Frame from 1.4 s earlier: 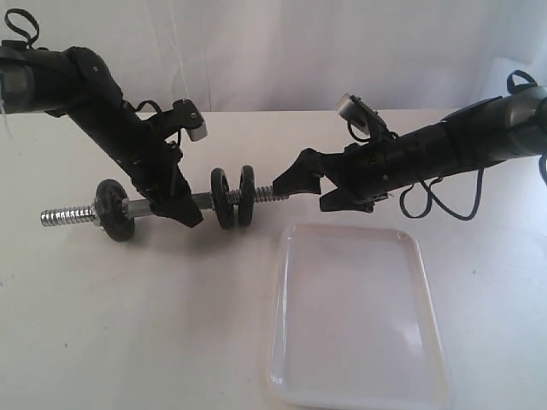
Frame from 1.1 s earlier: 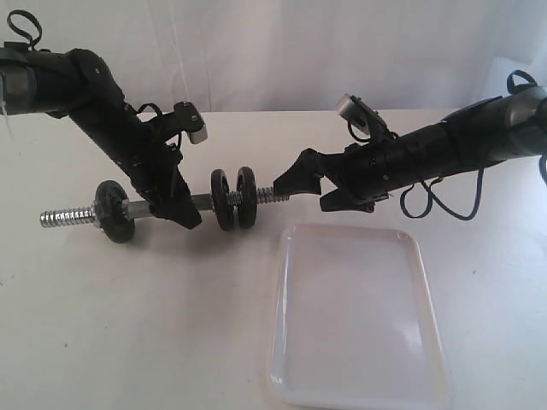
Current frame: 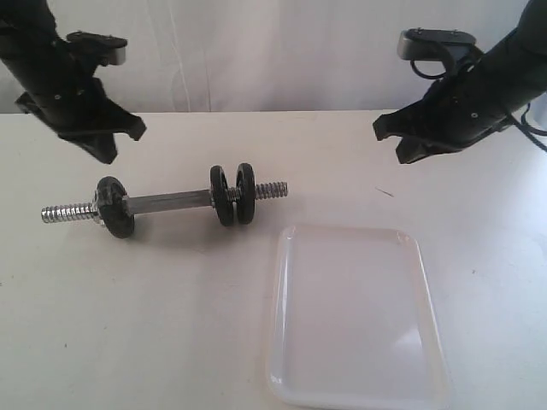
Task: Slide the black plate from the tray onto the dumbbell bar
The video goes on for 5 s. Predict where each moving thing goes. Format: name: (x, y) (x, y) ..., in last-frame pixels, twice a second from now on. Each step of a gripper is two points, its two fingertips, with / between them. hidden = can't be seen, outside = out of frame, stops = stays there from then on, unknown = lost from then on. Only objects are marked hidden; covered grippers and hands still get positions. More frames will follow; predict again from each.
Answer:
robot's left gripper: (107, 153)/(109, 154) (30, 204)/(33, 205) outside outside outside outside outside outside outside outside outside
robot's right gripper: (403, 157)/(403, 157) (482, 188)/(482, 188) (517, 167)/(517, 167) outside outside outside outside outside outside outside outside

